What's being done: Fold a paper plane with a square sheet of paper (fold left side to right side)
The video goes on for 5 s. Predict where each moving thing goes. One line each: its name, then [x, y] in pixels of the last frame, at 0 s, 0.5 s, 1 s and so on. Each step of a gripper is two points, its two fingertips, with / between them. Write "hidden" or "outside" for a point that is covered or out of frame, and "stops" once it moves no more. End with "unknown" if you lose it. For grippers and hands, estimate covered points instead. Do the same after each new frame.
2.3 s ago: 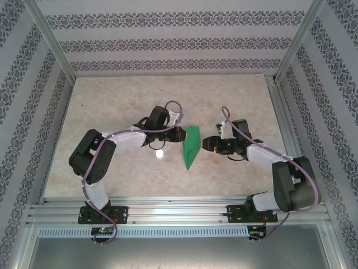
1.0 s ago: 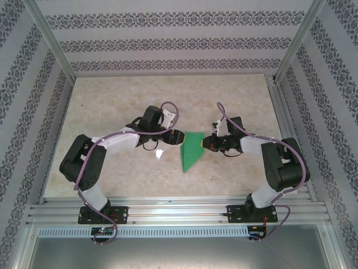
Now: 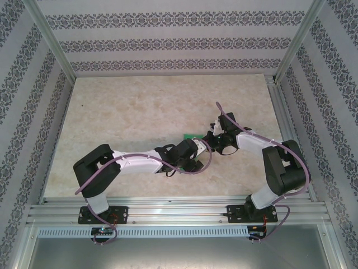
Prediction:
green folded paper: [191, 150] [190, 150] [186, 149] [183, 147] [180, 146] [177, 144] stops
robot's left gripper: [190, 154]/[199, 164] [191, 157]/[193, 159] [186, 156]/[186, 156] [184, 152]/[185, 152] [183, 151]/[183, 151] [180, 150]/[180, 150] [178, 150]/[178, 150] [178, 149]/[178, 149] [178, 149]/[179, 149] [175, 148]/[176, 148] [176, 146]/[177, 146]
robot's right gripper: [198, 147]/[198, 147] [198, 147]/[198, 147] [202, 137]/[208, 140] [201, 139]/[206, 142] [197, 140]/[201, 142] [195, 140]/[200, 142] [186, 130]/[191, 132] [175, 128]/[180, 129] [174, 132]/[180, 132] [174, 133]/[180, 132] [178, 123]/[186, 123]

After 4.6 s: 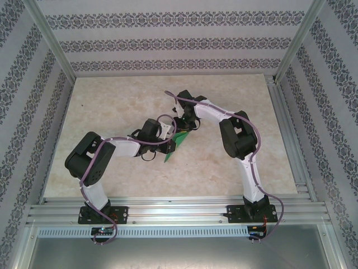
green folded paper: [175, 143] [176, 142] [181, 146] [185, 148] [184, 147] [183, 146] [182, 145] stops
robot's left gripper: [175, 147]/[176, 147] [177, 146]/[178, 146] [186, 152]/[187, 152] [187, 155]/[188, 155] [184, 154]/[185, 154] [181, 151]/[182, 151] [181, 151]/[182, 151] [181, 151]/[182, 151] [180, 151]/[181, 151] [179, 149]/[180, 149] [177, 149]/[178, 149]
robot's right gripper: [174, 133]/[180, 132] [183, 116]/[191, 117] [201, 140]/[208, 141] [199, 139]/[206, 140] [196, 136]/[202, 138] [193, 137]/[200, 138] [178, 125]/[185, 125] [175, 134]/[181, 134] stops

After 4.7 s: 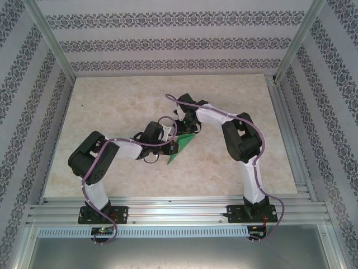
green folded paper: [180, 145] [180, 145] [180, 145] [180, 145] [180, 145] [180, 145] [180, 144] [182, 142] [185, 139] stops
robot's left gripper: [178, 149]/[179, 149] [177, 148]/[178, 148] [177, 149]/[178, 149] [177, 149]/[178, 149] [177, 149]/[178, 149] [177, 149]/[178, 149] [177, 149]/[178, 149] [178, 149]/[179, 149] [178, 149]/[180, 149] [177, 139]/[183, 140] [175, 140]/[181, 141]
robot's right gripper: [175, 135]/[182, 134] [175, 135]/[181, 134] [175, 135]/[181, 134] [184, 123]/[192, 123] [183, 142]/[187, 142] [180, 144]/[182, 145] [181, 144]/[183, 145] [187, 137]/[190, 138] [192, 131]/[196, 132] [198, 119]/[207, 121] [195, 126]/[204, 128]

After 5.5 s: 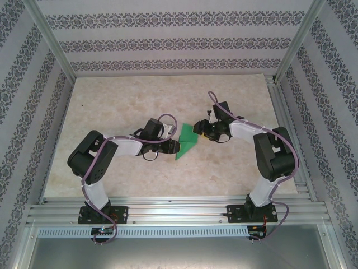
green folded paper: [187, 139] [187, 141] [187, 151] [189, 151] [189, 151] [189, 151] [189, 151] [188, 151] stops
robot's left gripper: [175, 148]/[180, 148] [169, 139]/[177, 140] [166, 156]/[173, 157] [177, 154]/[183, 155] [178, 154]/[186, 156] [179, 149]/[186, 151] [189, 160]/[192, 162] [187, 160]/[190, 161] [183, 161]/[185, 162] stops
robot's right gripper: [194, 132]/[201, 136] [193, 142]/[193, 142] [192, 150]/[194, 151] [195, 148]/[202, 150] [198, 153]/[205, 155] [200, 154]/[207, 156] [201, 154]/[208, 157] [201, 155]/[208, 157] [198, 153]/[205, 156] [192, 152]/[197, 156] [187, 150]/[191, 153]

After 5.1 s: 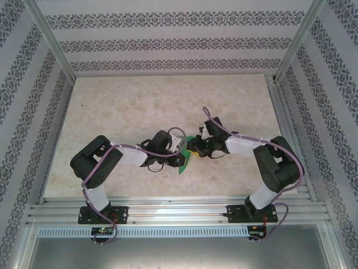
robot's left gripper: [184, 161]/[185, 162] [184, 161]/[185, 162] [184, 161]/[185, 162] [178, 151]/[181, 152] [182, 155]/[183, 155] [182, 157]/[183, 157] [182, 157]/[183, 157] [182, 157]/[183, 157] [177, 150]/[178, 150] [178, 141]/[179, 141] [178, 144]/[179, 144]
robot's right gripper: [186, 149]/[190, 152] [189, 151]/[189, 151] [186, 151]/[186, 151] [186, 153]/[186, 153] [186, 153]/[186, 153] [186, 152]/[186, 152] [184, 148]/[184, 148] [183, 150]/[183, 150] stops

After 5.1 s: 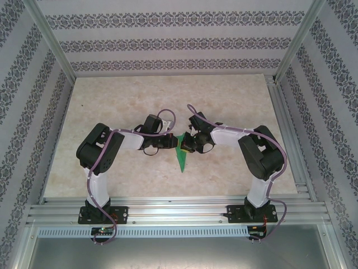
robot's left gripper: [178, 144]/[179, 144] [178, 145]/[179, 145] [178, 145]/[179, 145] [178, 145]/[179, 144] [172, 142]/[173, 142] [174, 156]/[175, 156] [173, 150]/[177, 149] [182, 149]/[192, 151] [187, 153]/[200, 159] [184, 155]/[188, 157] [178, 156]/[179, 156]
robot's right gripper: [182, 150]/[182, 150] [181, 148]/[181, 148] [180, 149]/[180, 149] [180, 150]/[180, 150] [179, 149]/[179, 149] [179, 149]/[179, 149] [180, 148]/[183, 149] [195, 141]/[202, 144] [209, 145]/[216, 149] [213, 146]/[219, 150] [212, 149]/[218, 153]

